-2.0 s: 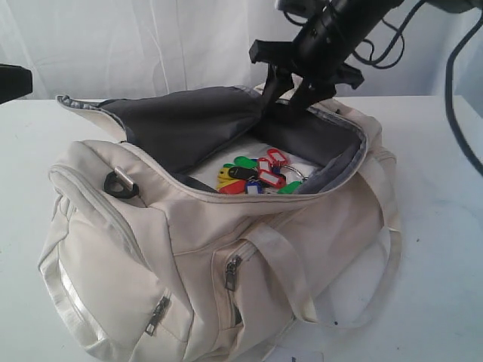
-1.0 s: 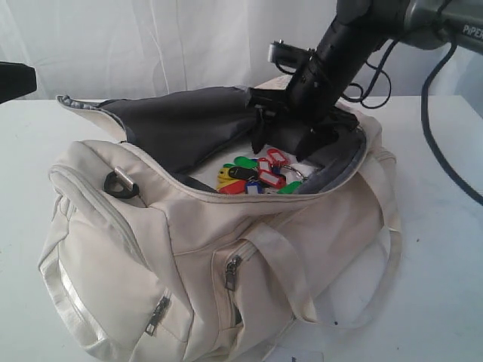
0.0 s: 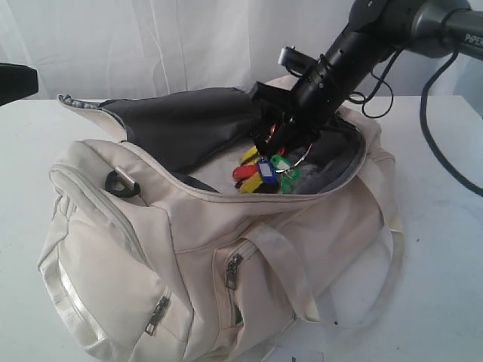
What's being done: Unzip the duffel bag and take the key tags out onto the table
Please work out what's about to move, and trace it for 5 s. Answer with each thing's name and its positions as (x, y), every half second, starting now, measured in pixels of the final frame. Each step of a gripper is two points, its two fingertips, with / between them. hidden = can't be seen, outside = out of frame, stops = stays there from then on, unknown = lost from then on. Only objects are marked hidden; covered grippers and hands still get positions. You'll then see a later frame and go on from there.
ring of colorful key tags: (270, 164) (275, 144) (278, 94) (307, 66) (387, 149) (451, 236) (418, 267) (386, 298) (371, 310) stops
robot's left gripper: (34, 79)/(37, 79) (34, 79)/(37, 79) (34, 79)/(37, 79) (34, 79)/(37, 80) (41, 85)/(43, 85) (46, 89)/(48, 89) stops
robot's right gripper: (268, 151)/(273, 153) (266, 128)/(271, 130) (270, 75)/(276, 77) (295, 29)/(302, 32) (391, 61)/(399, 63) (472, 237)/(481, 236) (406, 254)/(414, 254) (373, 283)/(380, 284) (337, 246)/(386, 255) (378, 196)/(402, 199) (446, 162)/(446, 162)

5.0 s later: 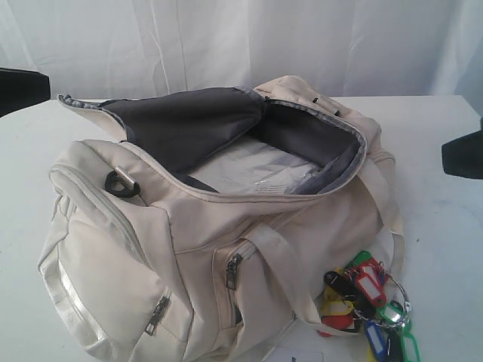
robot's left gripper: (47, 87)/(50, 87) (46, 85)/(48, 85) outside outside outside outside outside outside outside outside outside

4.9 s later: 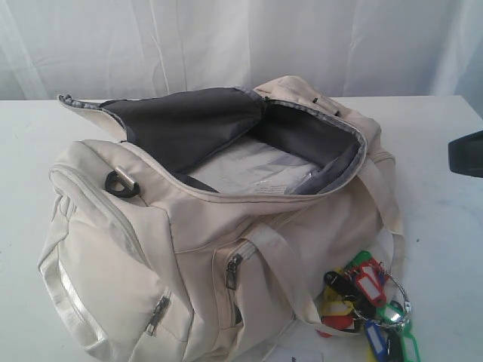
robot's right gripper: (451, 159)/(452, 159) (451, 159)/(452, 159) (451, 159)/(452, 159) (451, 159)/(452, 159) (451, 159)/(452, 159) (451, 159)/(452, 159) (451, 159)/(452, 159) (451, 159)/(452, 159) (451, 159)/(452, 159) (455, 158)/(455, 158) outside

